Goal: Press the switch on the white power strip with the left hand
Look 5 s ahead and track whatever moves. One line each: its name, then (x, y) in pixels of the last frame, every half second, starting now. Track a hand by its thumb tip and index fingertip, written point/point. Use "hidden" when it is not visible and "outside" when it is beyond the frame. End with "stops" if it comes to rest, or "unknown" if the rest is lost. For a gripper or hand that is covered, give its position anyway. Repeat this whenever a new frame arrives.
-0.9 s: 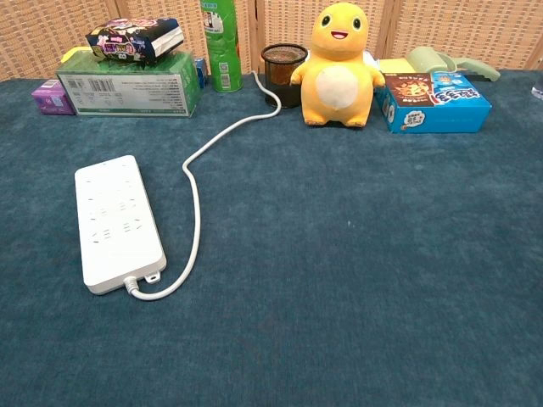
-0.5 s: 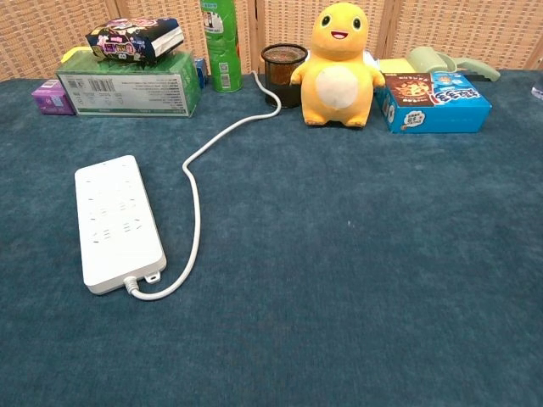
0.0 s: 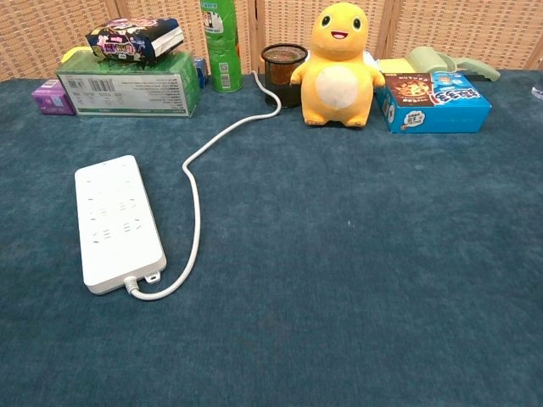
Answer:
left robot hand: outside outside (47, 259)/(84, 229) (67, 274)/(101, 245) (76, 276)/(109, 249) (82, 276)/(113, 251) (85, 276)/(115, 250) (85, 274)/(116, 246) (90, 275)/(120, 249) (85, 272)/(116, 243) outside

